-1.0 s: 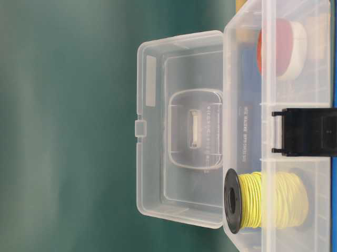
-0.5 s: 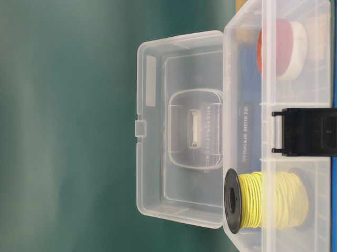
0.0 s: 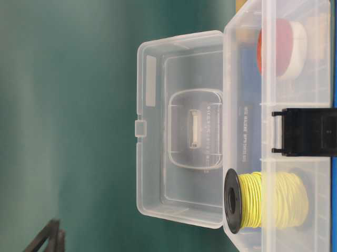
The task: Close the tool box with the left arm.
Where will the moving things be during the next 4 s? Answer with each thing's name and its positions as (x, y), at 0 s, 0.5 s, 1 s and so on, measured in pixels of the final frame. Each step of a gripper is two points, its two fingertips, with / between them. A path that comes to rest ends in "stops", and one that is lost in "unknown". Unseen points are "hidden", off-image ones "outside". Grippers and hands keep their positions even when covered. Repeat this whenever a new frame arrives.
translucent plastic toolbox lid: (181, 130) (181, 130) (179, 130) (173, 129) (167, 129) (175, 129) (225, 128) stops
black robot gripper: (57, 220)/(63, 231) (106, 176)/(110, 178) (147, 159)/(152, 161) (131, 154)/(137, 157) (120, 154)/(127, 159) (132, 186)/(141, 197) (142, 237)/(147, 245) outside outside

